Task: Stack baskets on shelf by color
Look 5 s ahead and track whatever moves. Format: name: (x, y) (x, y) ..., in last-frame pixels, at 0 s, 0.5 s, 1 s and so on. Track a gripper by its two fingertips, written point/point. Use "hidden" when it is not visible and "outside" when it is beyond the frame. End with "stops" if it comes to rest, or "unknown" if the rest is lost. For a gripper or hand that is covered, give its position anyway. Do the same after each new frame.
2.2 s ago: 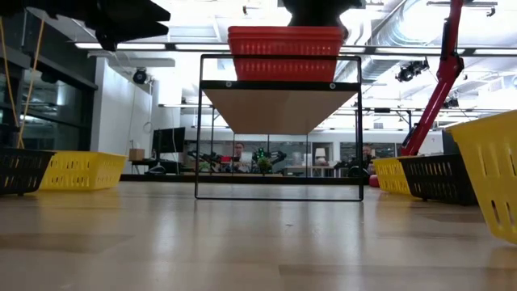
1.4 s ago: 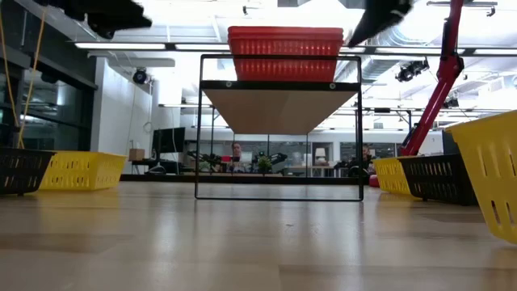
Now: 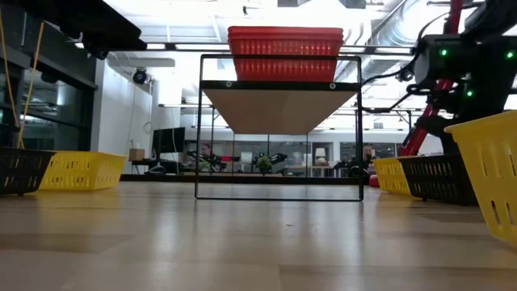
yellow plastic basket: (422, 176) (423, 177) (405, 130) (359, 77) hidden hidden hidden hidden hidden hidden hidden
robot's left gripper: (147, 47)/(142, 36) (147, 47)/(142, 36) (146, 47)/(140, 36) (144, 43)/(137, 31) (146, 34)/(141, 20) (146, 34)/(141, 20) (147, 33)/(141, 18) (147, 29)/(141, 13) (146, 25)/(138, 11) (149, 30)/(144, 19) (133, 80)/(134, 68)
robot's right gripper: (445, 168)/(468, 166) (452, 171)/(457, 170) (421, 118)/(421, 118) (379, 49)/(379, 50) (333, 67)/(333, 67) (310, 80)/(310, 80) (306, 77)/(310, 81) (306, 57)/(316, 66) (344, 34)/(348, 43) (371, 46)/(373, 55) (372, 34)/(373, 45)

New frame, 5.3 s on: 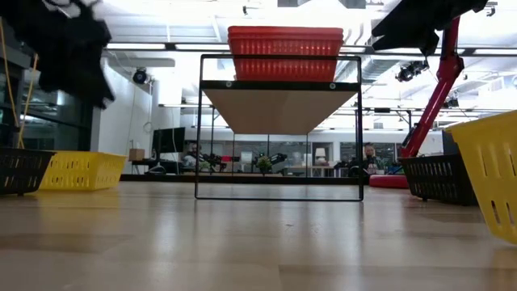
yellow plastic basket: (71, 171) (72, 171) (98, 171) (115, 171) (115, 171) (115, 171) (128, 171) (131, 171) (132, 171) (132, 171) (139, 145)
robot's left gripper: (105, 110)/(112, 104) (81, 156)/(84, 160) (145, 161)/(145, 161) (127, 115)/(127, 115) (87, 123)/(92, 125) (78, 132)/(90, 139) (69, 154)/(82, 161) (86, 143)/(101, 147) (93, 155)/(109, 155) (98, 159)/(113, 159) (105, 157)/(106, 157)

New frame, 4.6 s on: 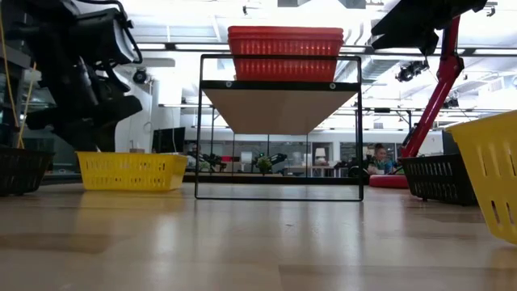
yellow plastic basket: (132, 171) (141, 139) (177, 78) (240, 39) hidden hidden hidden hidden hidden hidden hidden
robot's left gripper: (98, 159)/(111, 159) (108, 149)/(108, 149) (152, 50)/(152, 50) (215, 22)/(215, 22) (245, 43)/(245, 43) (242, 48)/(242, 48) (244, 49)/(246, 46) (230, 31)/(239, 21) (204, 17)/(208, 5) (176, 39)/(176, 38) (168, 42)/(168, 42)
robot's right gripper: (372, 33)/(373, 45) (372, 33)/(373, 45) (371, 30)/(372, 42) (370, 30)/(372, 43) (370, 30)/(372, 43) (370, 30)/(372, 43) (370, 30)/(372, 43) (370, 30)/(372, 43) (367, 30)/(370, 42) (324, 44)/(325, 46) (300, 66)/(300, 66)

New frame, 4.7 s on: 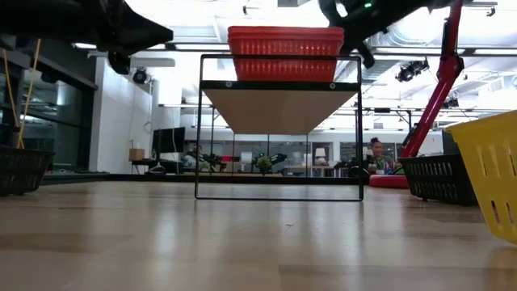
robot's left gripper: (173, 36)/(173, 35) (166, 53)/(166, 53) (164, 61)/(164, 61) (164, 61)/(164, 61) (164, 60)/(164, 60) (157, 59)/(157, 59) (157, 56)/(157, 56) (157, 58)/(157, 58) stops
robot's right gripper: (311, 53)/(311, 53) (296, 76)/(296, 76) (291, 90)/(291, 90) (283, 86)/(283, 86) (297, 63)/(297, 63) (352, 44)/(352, 44) (433, 45)/(433, 45) outside outside outside outside

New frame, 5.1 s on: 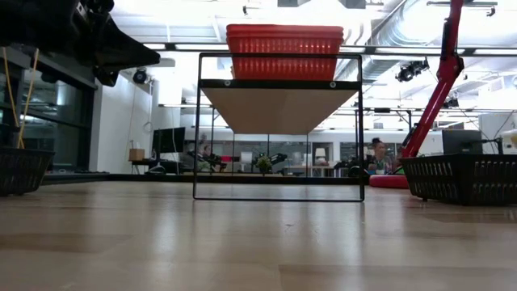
robot's left gripper: (160, 59)/(160, 59) (160, 59)/(160, 59) (160, 59)/(160, 59) (160, 58)/(160, 58) (160, 58)/(160, 58) (160, 58)/(160, 58) (160, 58)/(160, 58) (157, 60)/(157, 60) (160, 63)/(160, 63) (167, 70)/(167, 70) (169, 88)/(169, 85)
robot's right gripper: outside outside (304, 19)/(304, 19) (299, 59)/(299, 59) (301, 59)/(302, 59) (297, 55)/(308, 60) (303, 40)/(314, 45) (368, 31)/(368, 32) (419, 88)/(419, 88) (481, 128)/(487, 131) (472, 143)/(492, 146)

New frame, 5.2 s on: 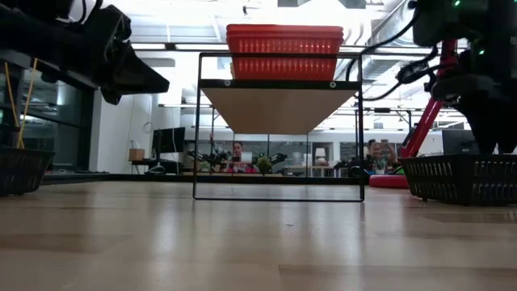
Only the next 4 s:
black plastic basket: (467, 179) (467, 179) (478, 179) hidden hidden (270, 24) hidden hidden hidden
stack of red baskets: (284, 53) (284, 53) (284, 53) (273, 53) (261, 53) stops
robot's left gripper: (168, 89)/(169, 86) (170, 84)/(170, 81) (170, 83)/(170, 79) (170, 83)/(170, 79) (170, 83)/(170, 79) (172, 79)/(172, 75) stops
robot's right gripper: (482, 156)/(501, 155) (485, 172)/(505, 166) (488, 179)/(492, 178) (470, 64)/(470, 64) outside (293, 53)/(293, 53) (296, 79)/(296, 79) (297, 83)/(297, 83) (291, 91)/(293, 92)

